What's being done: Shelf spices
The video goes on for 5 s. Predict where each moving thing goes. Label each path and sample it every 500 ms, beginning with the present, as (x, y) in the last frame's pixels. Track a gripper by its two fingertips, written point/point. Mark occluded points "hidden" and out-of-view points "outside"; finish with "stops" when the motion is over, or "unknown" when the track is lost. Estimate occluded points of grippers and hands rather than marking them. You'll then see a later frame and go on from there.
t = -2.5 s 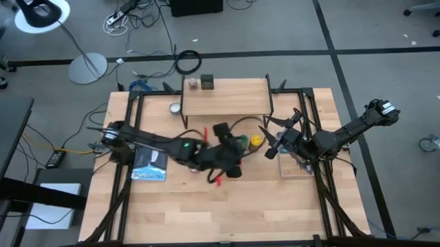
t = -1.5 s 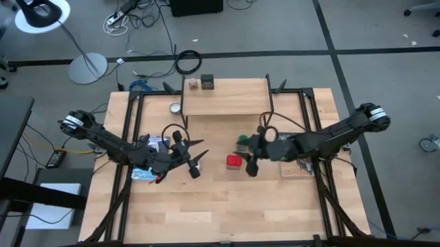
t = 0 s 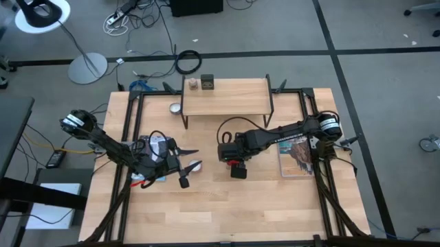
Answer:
red-lidded spice tin: (234, 162) (234, 162) (234, 162) (234, 162) (234, 162) (234, 162) (234, 162) (233, 163) (227, 147) (227, 116) (229, 91)
robot's right gripper: (235, 165)/(236, 153) (233, 168)/(234, 156) (228, 163)/(229, 152) (223, 159)/(224, 148) (232, 168)/(232, 151) (233, 170)/(234, 152) (235, 169)/(236, 154) (235, 169)/(236, 159) (231, 161)/(230, 150) (230, 119)/(230, 108) (236, 87)/(236, 77)

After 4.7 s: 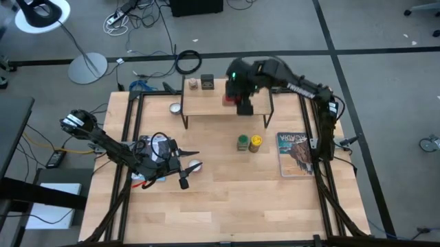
red-lidded spice tin: (230, 99) (229, 85) stops
robot's right gripper: (235, 103)/(235, 93) (234, 85)/(234, 76) (231, 88)/(231, 79) (230, 87)/(230, 78) (230, 88)/(229, 78) (229, 90)/(228, 78) (227, 88)/(226, 75) (221, 86)/(221, 72) (222, 86)/(222, 83) (227, 91)/(227, 90) (232, 90)/(232, 90)

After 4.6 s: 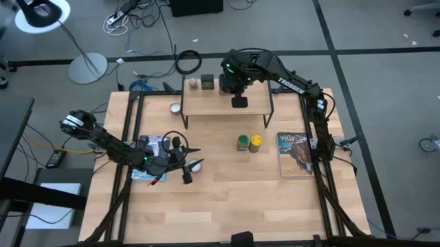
robot's right gripper: (228, 91)/(228, 91) (232, 89)/(232, 89) (230, 94)/(230, 94) (226, 94)/(226, 94) (224, 91)/(224, 91) (224, 88)/(224, 88) (223, 87)/(223, 87) (223, 88)/(223, 88) (221, 88)/(221, 88) stops

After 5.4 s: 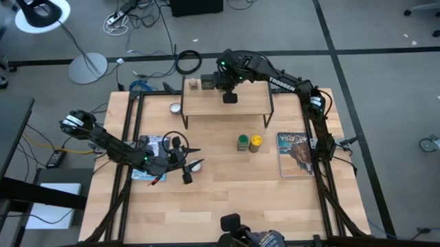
green-lidded spice jar: (243, 143) (243, 143) (243, 143) (243, 143) hidden (243, 143) (243, 143) hidden (234, 134) (240, 104) (243, 83)
robot's right gripper: (219, 86)/(219, 86) (218, 84)/(218, 84) (220, 103)/(220, 102) (234, 116)/(234, 114) (237, 145)/(235, 129) (243, 148)/(243, 133) (243, 149)/(243, 137) (243, 147)/(243, 139) (239, 143)/(237, 133) (242, 101)/(242, 91) (247, 82)/(248, 73)

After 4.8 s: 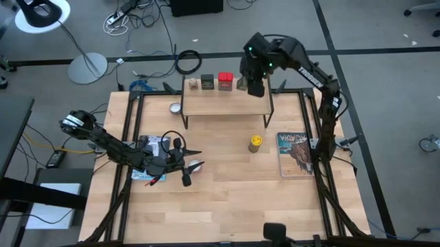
robot's right gripper: (247, 87)/(248, 78) (249, 83)/(250, 74) (247, 86)/(248, 78) (247, 86)/(248, 78) (247, 87)/(248, 79) (246, 88)/(247, 80) (246, 89)/(248, 80) (244, 88)/(245, 79) (242, 89)/(243, 79) (238, 85)/(239, 75) (244, 87)/(244, 85)

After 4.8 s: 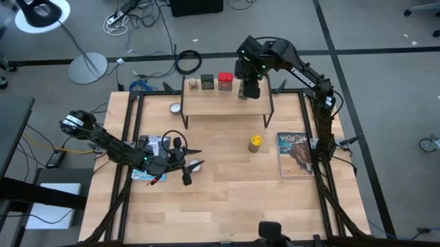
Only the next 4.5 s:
robot's right gripper: (244, 87)/(244, 79) (248, 90)/(248, 90) (247, 90)/(247, 90) (248, 90)/(248, 90) (243, 93)/(243, 93) (239, 90)/(239, 90) stops

